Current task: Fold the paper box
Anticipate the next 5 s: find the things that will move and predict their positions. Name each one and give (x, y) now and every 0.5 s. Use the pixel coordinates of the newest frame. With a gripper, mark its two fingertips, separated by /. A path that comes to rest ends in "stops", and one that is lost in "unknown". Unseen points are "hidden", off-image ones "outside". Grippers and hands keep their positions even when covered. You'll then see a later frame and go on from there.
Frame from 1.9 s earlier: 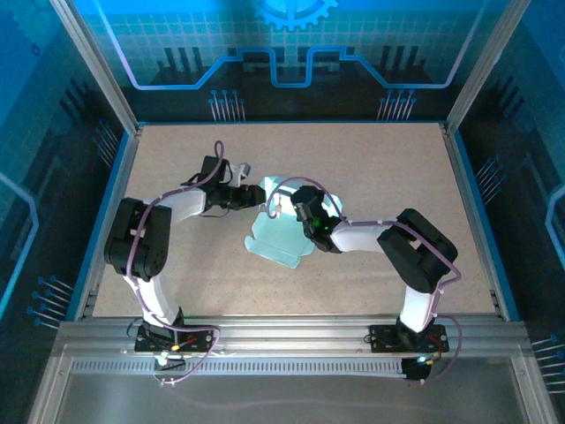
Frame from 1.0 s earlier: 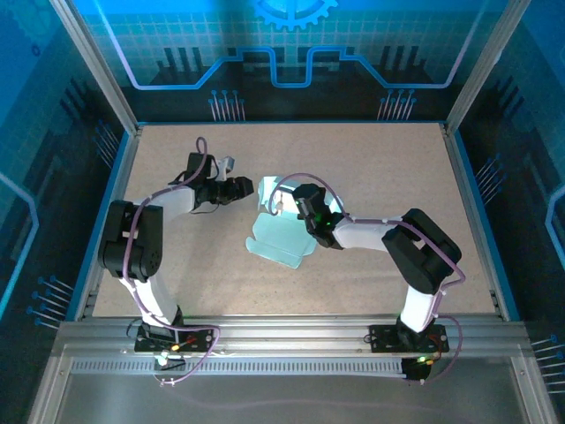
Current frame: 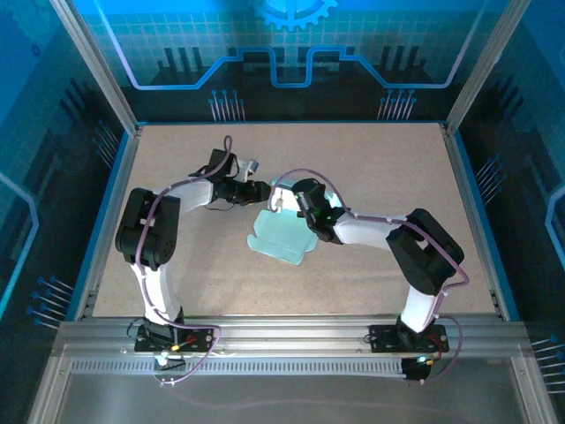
light blue paper box: (290, 218) (290, 218) (289, 216) (289, 214) (288, 211) (288, 209) (287, 207) stops
robot's left gripper: (262, 198)/(272, 196) (267, 200)/(277, 198) (265, 197)/(277, 196) (266, 196)/(277, 195) (267, 194)/(278, 193) (271, 192)/(278, 192) stops

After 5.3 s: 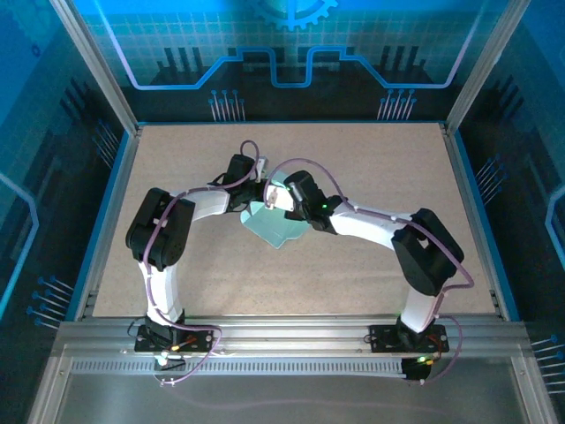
light blue paper box: (283, 208) (286, 209) (288, 209) (290, 209) (293, 213) (294, 216) (290, 219) (288, 219) (290, 220) (293, 220) (298, 219)
robot's left gripper: (270, 188)/(270, 188) (270, 190)/(270, 190) (269, 189)/(269, 189) (270, 191)/(271, 191) (274, 192)/(275, 192) (276, 194)/(278, 195) (276, 197)/(280, 198) (275, 196)/(284, 200) (279, 196)/(283, 198) (279, 198)/(281, 199) (285, 196)/(286, 196)
robot's right gripper: (291, 205)/(296, 184) (284, 206)/(298, 179) (312, 164)/(334, 153) (309, 169)/(327, 169) (298, 173)/(311, 176) (288, 186)/(300, 189) (290, 191)/(300, 194) (289, 192)/(299, 195) (289, 194)/(298, 196) (288, 192)/(298, 194) (306, 173)/(318, 176)

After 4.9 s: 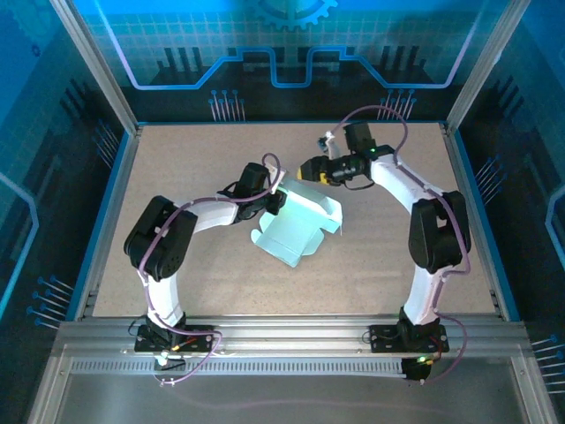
light blue paper box: (297, 219) (298, 219) (294, 219) (294, 222) (293, 228) stops
robot's left gripper: (282, 196)/(284, 197) (293, 191)/(294, 191) (290, 192)/(291, 192) (279, 200)/(281, 201) (276, 206)/(277, 207) (274, 203)/(280, 207) (269, 207)/(278, 210) (275, 208)/(277, 209) (274, 208)/(278, 210) (275, 205)/(280, 207) (279, 204)/(280, 204)
robot's right gripper: (299, 177)/(312, 180) (307, 181)/(316, 184) (299, 185)/(308, 187) (303, 182)/(316, 184) (291, 190)/(301, 193) (293, 202)/(303, 204) (294, 203)/(304, 206) (292, 199)/(303, 201) (288, 200)/(298, 202) stops

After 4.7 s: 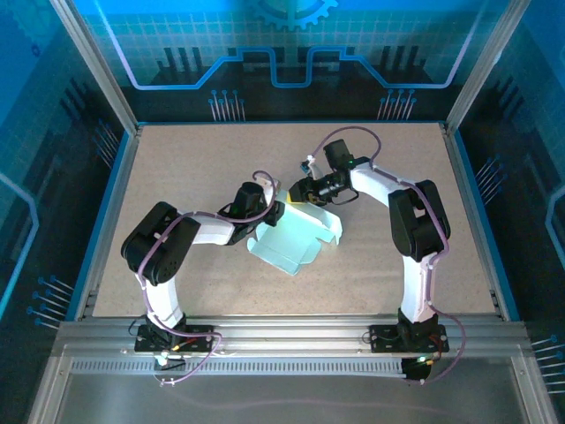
light blue paper box: (293, 231) (294, 231) (292, 232) (296, 230) (297, 224) (299, 213) (295, 204) (290, 194) (290, 192) (289, 189) (287, 184)
robot's left gripper: (276, 202)/(282, 204) (280, 203)/(281, 204) (278, 204)/(282, 206) (279, 209)/(280, 209) (280, 206)/(281, 207) (280, 197)/(281, 197) (268, 193)/(268, 192) (271, 192)/(272, 192) (274, 191)/(275, 191) (274, 190)/(275, 189) (270, 186)/(271, 185)
robot's right gripper: (288, 201)/(298, 204) (288, 199)/(297, 202) (290, 200)/(300, 203) (290, 199)/(300, 202) (293, 177)/(309, 180) (332, 166)/(349, 170) (344, 192)/(359, 198) (332, 192)/(341, 196) (328, 179)/(334, 184) (317, 174)/(322, 178) (322, 172)/(329, 177)

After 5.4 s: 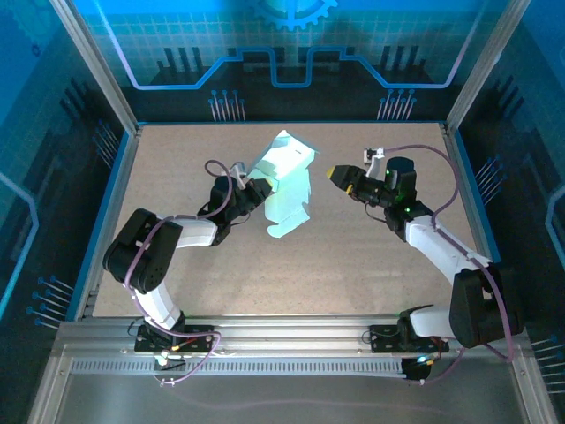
light blue paper box: (284, 180) (282, 178) (282, 179) (283, 180) (284, 181) (285, 186) (287, 196) (289, 203) stops
robot's left gripper: (270, 184)/(270, 183) (272, 182)/(272, 181) (273, 183)/(273, 183) (273, 183)/(273, 183) (273, 183)/(273, 183) (268, 186)/(269, 185) (265, 191)/(266, 191) (261, 192)/(262, 192) (261, 193)/(262, 193) (261, 197)/(262, 196) (266, 198)/(268, 198)
robot's right gripper: (329, 172)/(336, 178) (317, 170)/(323, 175) (306, 158)/(312, 162) (303, 164)/(306, 167) (305, 165)/(306, 166) (312, 165)/(322, 170) (277, 165)/(297, 160) (283, 170)/(297, 169) (288, 170)/(295, 171) (285, 170)/(304, 169) (327, 162)/(343, 161)

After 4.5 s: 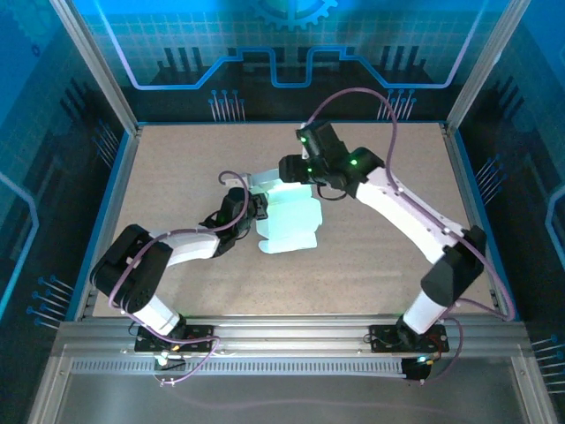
robot's left gripper: (261, 197)/(262, 196) (267, 198)/(268, 198) (275, 195)/(276, 195) (275, 196)/(276, 196) (275, 196)/(276, 195) (273, 198)/(274, 197) stops
robot's right gripper: (285, 170)/(304, 169) (327, 163)/(343, 162) (318, 179)/(327, 172) (308, 187)/(318, 181) (302, 184)/(312, 177) (299, 181)/(308, 174) (303, 178)/(307, 175) (304, 177)/(309, 173) (302, 175)/(307, 171) (305, 169)/(306, 169) (307, 168)/(308, 167)

